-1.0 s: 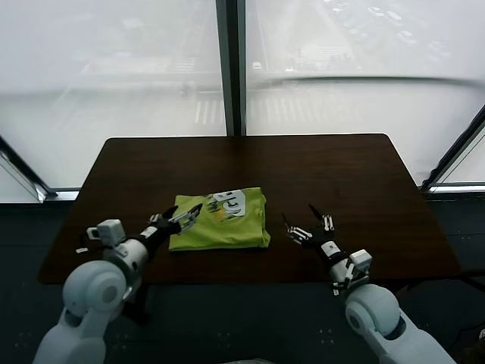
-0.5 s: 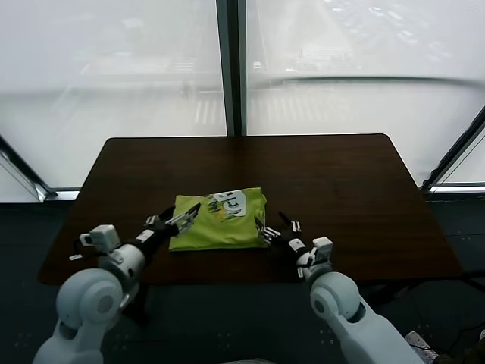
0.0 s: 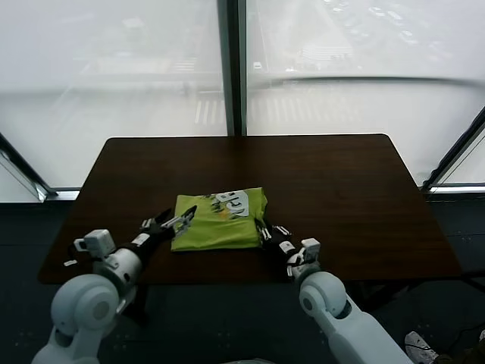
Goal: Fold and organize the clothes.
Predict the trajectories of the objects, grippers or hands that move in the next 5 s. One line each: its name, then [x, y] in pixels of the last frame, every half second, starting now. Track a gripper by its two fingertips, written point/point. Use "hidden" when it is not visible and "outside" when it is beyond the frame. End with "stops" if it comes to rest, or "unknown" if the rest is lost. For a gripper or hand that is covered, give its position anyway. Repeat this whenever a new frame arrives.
lime green T-shirt: [221, 221] [260, 215] [282, 211] [293, 210] [293, 210] [293, 210] [293, 210] [292, 210] [284, 208] [244, 200] [217, 194]
robot's left gripper: [169, 205]/[195, 201] [170, 205]/[195, 201] [170, 207]/[196, 202] [168, 210]/[194, 204] [169, 216]/[195, 210] [166, 216]/[192, 209] [166, 216]/[191, 209] [166, 216]/[192, 209] [166, 216]/[192, 209] [139, 208]/[164, 199] [99, 198]/[124, 186]
robot's right gripper: [268, 223]/[249, 226] [296, 216]/[293, 216] [331, 212]/[328, 213] [354, 186]/[324, 195] [301, 186]/[271, 194] [267, 199]/[240, 210] [260, 202]/[234, 212] [263, 204]/[238, 214] [244, 207]/[239, 209] [180, 184]/[175, 184] [266, 171]/[263, 171]

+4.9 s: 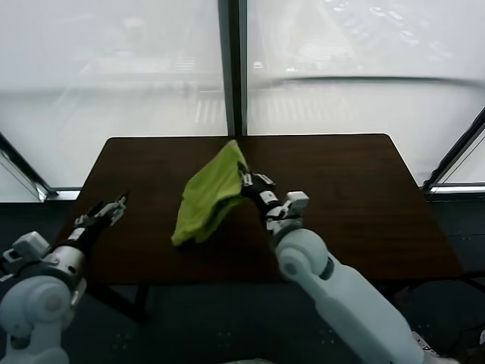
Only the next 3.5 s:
lime green T-shirt: [211, 194] [241, 196] [270, 198] [282, 199] stops
robot's left gripper: [101, 200]/[127, 188] [97, 193]/[121, 181] [100, 198]/[124, 185] [119, 192]/[151, 192] [125, 220]/[160, 228] [120, 245]/[155, 253] [113, 249]/[148, 254] [112, 255]/[147, 259]
robot's right gripper: [239, 167]/[235, 167] [322, 186]/[318, 187] [348, 188]/[321, 192] [361, 183]/[331, 190] [402, 236]/[366, 238] [392, 263]/[357, 265] [385, 267]/[351, 270] [385, 268]/[350, 270]

